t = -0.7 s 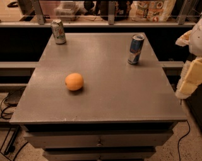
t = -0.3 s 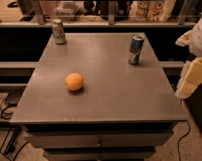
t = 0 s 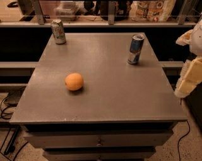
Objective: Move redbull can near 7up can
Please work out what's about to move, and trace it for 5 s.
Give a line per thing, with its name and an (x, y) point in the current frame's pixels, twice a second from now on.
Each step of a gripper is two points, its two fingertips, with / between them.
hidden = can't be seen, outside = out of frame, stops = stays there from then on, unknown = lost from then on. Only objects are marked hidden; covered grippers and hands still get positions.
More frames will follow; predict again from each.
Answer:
blue and silver Red Bull can: (136, 49) (136, 49) (136, 49) (136, 49) (136, 49) (136, 49) (136, 49) (129, 42) (123, 35) (114, 29) (102, 25)
robot gripper: (178, 94)/(177, 42) (165, 82)/(172, 38) (155, 70)/(172, 29) (148, 59)/(170, 23) (138, 54)/(163, 28) (131, 52)/(151, 32) (123, 49)/(139, 36) (118, 41)/(129, 30) (112, 33)/(120, 25) (104, 26)/(110, 20) (92, 21)/(98, 16)

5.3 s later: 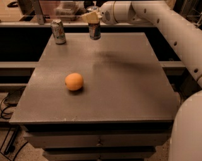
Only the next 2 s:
blue and silver Red Bull can: (94, 23) (88, 26) (82, 28) (71, 33) (67, 35)
robot gripper: (83, 18)/(90, 13) (78, 20)/(84, 16) (72, 23)/(78, 18) (61, 27)/(68, 22) (56, 31)/(63, 25)

